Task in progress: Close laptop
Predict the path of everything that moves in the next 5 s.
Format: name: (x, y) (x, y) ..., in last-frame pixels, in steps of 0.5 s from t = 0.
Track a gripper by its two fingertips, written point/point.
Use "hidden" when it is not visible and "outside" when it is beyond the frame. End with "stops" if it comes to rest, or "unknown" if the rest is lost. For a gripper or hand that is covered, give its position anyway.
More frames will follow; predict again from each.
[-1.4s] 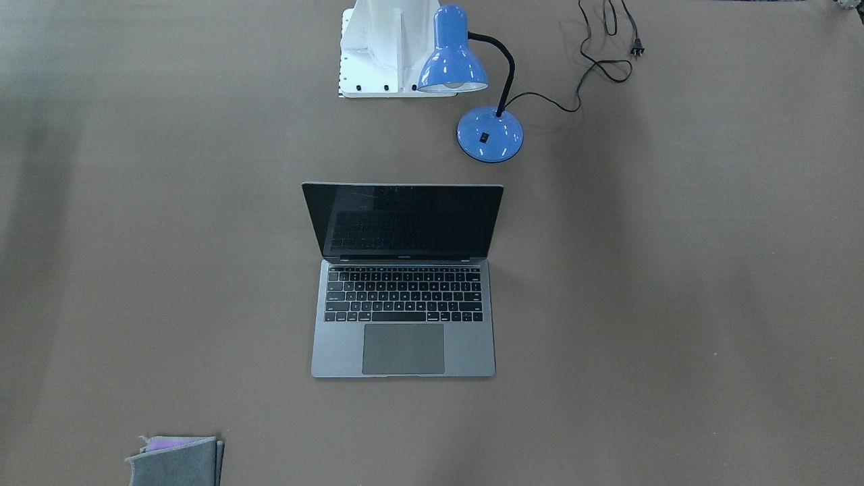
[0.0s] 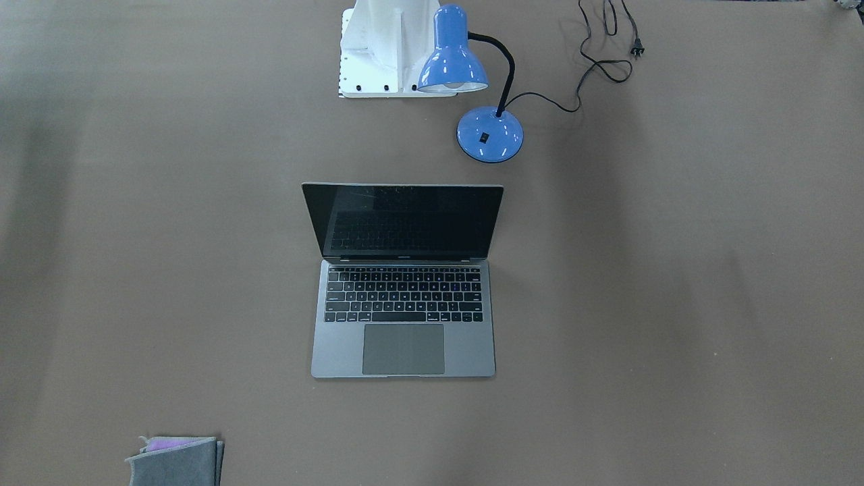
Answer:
silver laptop: (404, 274) (404, 274) (404, 274) (404, 274) (404, 274) (404, 274) (404, 274) (404, 274) (404, 274) (404, 279) (404, 297)
robot's left gripper: outside outside outside outside/(859, 112) (781, 145)/(747, 137) (639, 153)/(617, 147) (527, 150)/(527, 150) (479, 159)/(479, 159) (468, 177)/(468, 177) (477, 201)/(477, 201) (476, 245)/(476, 245)
robot's right gripper: outside outside outside outside (38, 158)/outside (196, 138)/(164, 150) (271, 139)/(271, 139) (305, 158)/(305, 158) (311, 174)/(311, 174) (317, 194)/(317, 194) (314, 237)/(314, 237)

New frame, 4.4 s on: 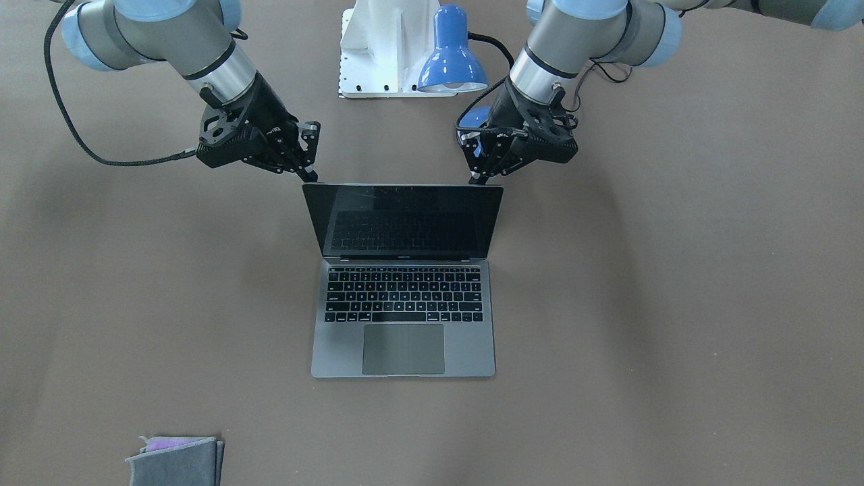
silver laptop: (404, 274) (404, 293) (404, 311) stops
robot's left gripper: (475, 195)/(475, 195) (479, 232)/(479, 232) (470, 288)/(470, 288) (478, 332)/(478, 332) (491, 336)/(491, 336) (631, 259)/(631, 259) (856, 170)/(856, 170) outside outside outside outside
robot's right gripper: (315, 187)/(315, 187) (315, 221)/(315, 221) (319, 283)/(319, 283) (329, 319)/(329, 319) (306, 323)/(306, 323) (95, 290)/(95, 290) outside outside outside stops

